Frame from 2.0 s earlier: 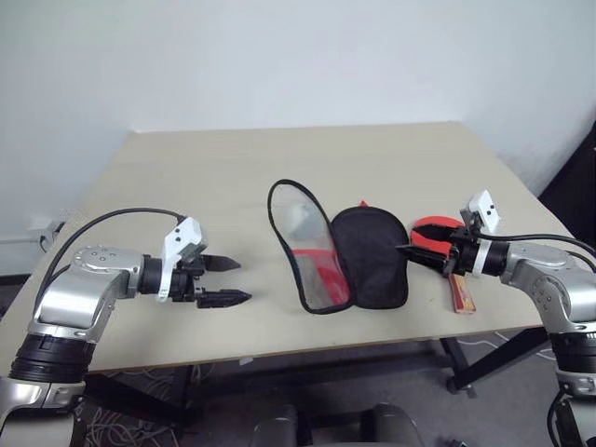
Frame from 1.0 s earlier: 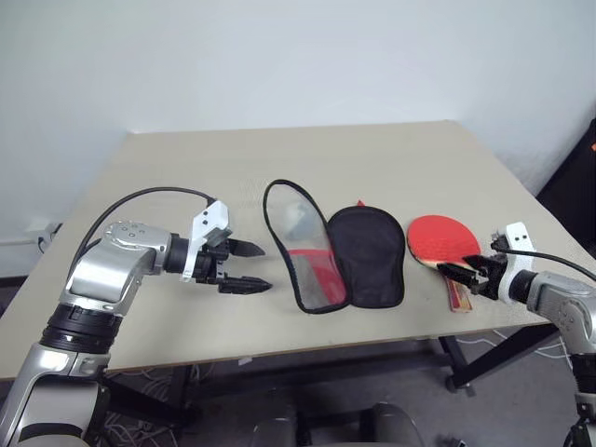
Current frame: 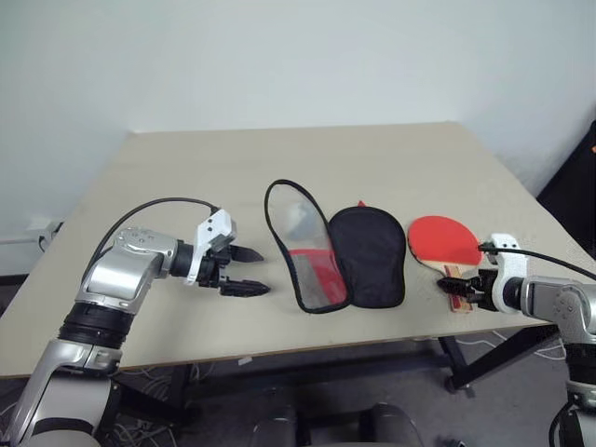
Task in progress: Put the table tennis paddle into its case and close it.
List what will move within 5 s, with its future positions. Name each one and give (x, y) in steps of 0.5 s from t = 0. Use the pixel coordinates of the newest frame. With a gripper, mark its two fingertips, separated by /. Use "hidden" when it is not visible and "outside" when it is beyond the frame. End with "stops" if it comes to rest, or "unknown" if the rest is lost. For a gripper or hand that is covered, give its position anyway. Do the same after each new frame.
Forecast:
red table tennis paddle: (445, 254) (445, 254) (428, 246) (412, 198) (380, 213) (366, 239) (355, 238) (350, 240) (350, 245) (350, 249) (350, 252)
red and black paddle case: (334, 251) (334, 251) (319, 252) (319, 252) (318, 251) (318, 251) (314, 251) (314, 251) (319, 251) (325, 250) (342, 251)
blue and white plush zipper charm: (302, 221) (302, 221) (290, 222) (290, 222) (288, 222) (288, 222) (283, 222) (283, 222) (285, 222) stops
left gripper: (264, 259)/(270, 290) (271, 260)/(277, 291) (264, 259)/(272, 290) (251, 265)/(262, 294) (253, 260)/(264, 288) (259, 260)/(268, 288) (262, 261)/(269, 290) (262, 261)/(269, 290) (271, 255)/(279, 284) (281, 249)/(289, 278) (303, 240)/(312, 268)
right gripper: (453, 288)/(437, 282) (451, 284)/(430, 277) (441, 273)/(433, 270) (419, 227)/(412, 224) (384, 233)/(378, 230) (371, 261)/(365, 257) (361, 261)/(356, 257) (358, 262)/(352, 258) (409, 205)/(403, 203) (461, 148)/(453, 148) (509, 96)/(500, 97)

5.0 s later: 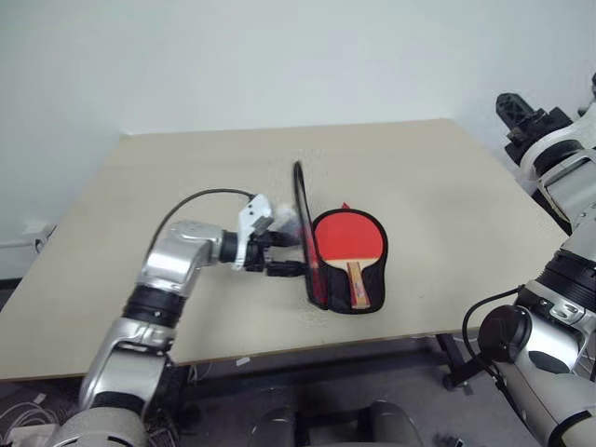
red table tennis paddle: (350, 252) (352, 252) (353, 252) (356, 252) (363, 254) (367, 261) (368, 273) (370, 289) (373, 297) (375, 303) (376, 304)
red and black paddle case: (342, 251) (352, 258) (353, 258) (356, 258) (365, 260) (371, 268) (371, 279) (372, 297) (375, 306) (378, 313) (380, 313)
blue and white plush zipper charm: (290, 222) (292, 221) (294, 220) (297, 219) (298, 219) (302, 226) (307, 232) (309, 243) (309, 252) (308, 259) (310, 259)
left gripper: (303, 240)/(312, 268) (323, 241)/(340, 260) (321, 269)/(325, 274) (347, 256)/(352, 260) (364, 263)/(369, 268) (366, 279)/(370, 283) (357, 296)/(362, 300) (354, 319)/(358, 324) (360, 328)/(364, 334) (351, 330)/(356, 336) (326, 280)/(329, 285)
right gripper: (509, 96)/(500, 97) (489, 111)/(480, 114) (478, 129)/(469, 131) (452, 156)/(444, 160) (424, 222)/(417, 225) (420, 229)/(414, 233) (425, 221)/(419, 224) (426, 215)/(419, 219) (424, 216)/(417, 219) (423, 215)/(416, 219) (389, 243)/(383, 247)

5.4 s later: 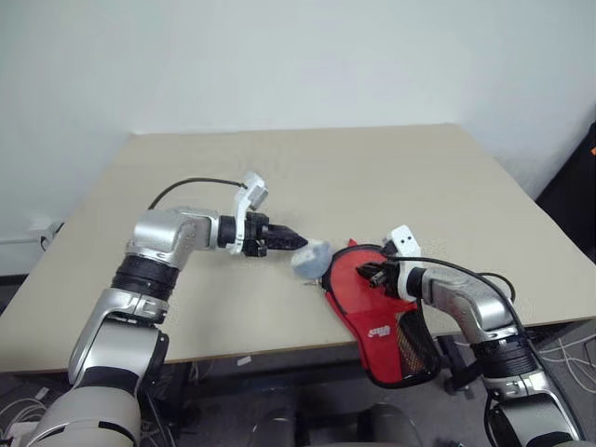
blue and white plush zipper charm: (311, 259) (312, 257) (320, 247) (319, 225) (331, 211) (356, 209) (384, 209) (400, 218) (390, 243) (383, 255) (384, 255)
left gripper: (306, 240)/(308, 244) (310, 264)/(313, 270) (322, 252)/(326, 257) (323, 228)/(327, 232) (336, 215)/(339, 218) (361, 214)/(363, 218) (386, 215)/(389, 220) (403, 224)/(407, 230) (408, 226)/(424, 239) (365, 181)/(386, 196) (343, 234)/(347, 264)
right gripper: (362, 265)/(356, 270) (364, 263)/(358, 268) (364, 263)/(359, 267) (364, 263)/(359, 268) (365, 267)/(359, 271) (363, 271)/(357, 276) (360, 276)/(354, 282) (358, 277)/(352, 282) (356, 277)/(349, 282) (375, 258)/(363, 264) (397, 228)/(379, 238)

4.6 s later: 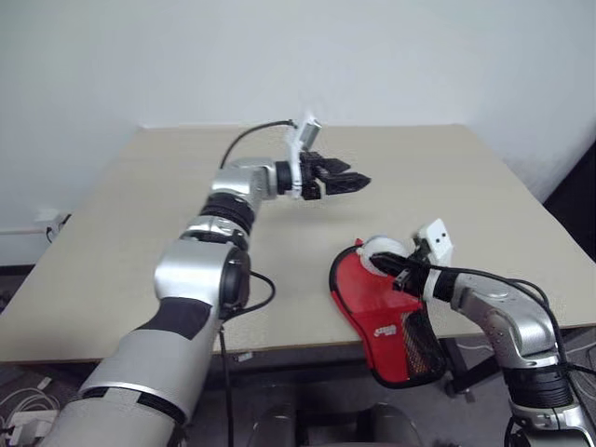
red table tennis paddle: (383, 305) (383, 305) (383, 305) (383, 305) (383, 305) (383, 305) (383, 305) (387, 307) (390, 308) (394, 310) (396, 311)
red and black paddle case: (386, 314) (386, 314) (386, 314) (386, 314) (386, 314) (386, 314) (386, 314) (391, 317) (394, 319) (397, 320) (400, 321)
blue and white plush zipper charm: (384, 255) (384, 255) (384, 255) (387, 254) (387, 255) (388, 257) (399, 252) (441, 266) (470, 310) (492, 373) (513, 417)
left gripper: (351, 167)/(371, 181) (341, 251)/(341, 285) (374, 274)/(381, 309) (382, 272)/(391, 305) (382, 272)/(390, 305) (380, 273)/(388, 305) (383, 273)/(391, 305) (386, 274)/(396, 306) (389, 275)/(400, 308) stops
right gripper: (381, 252)/(369, 258) (400, 222)/(382, 233) (402, 225)/(386, 233) (397, 236)/(380, 244) (389, 243)/(378, 250) (386, 248)/(379, 252) (403, 240)/(397, 245) (447, 254)/(442, 258) (478, 299)/(473, 306) (502, 362)/(496, 372) (524, 406)/(518, 420)

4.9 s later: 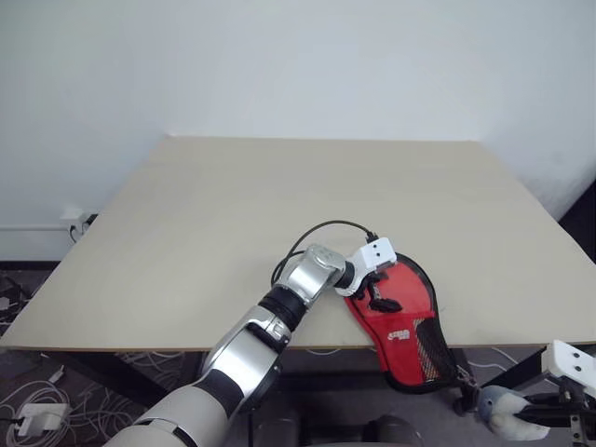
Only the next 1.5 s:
blue and white plush zipper charm: (510, 413) (524, 432) (492, 400) (481, 402)
right gripper: (520, 401)/(513, 414) (542, 427)/(536, 441) (533, 374)/(526, 406) (547, 274)/(523, 312)

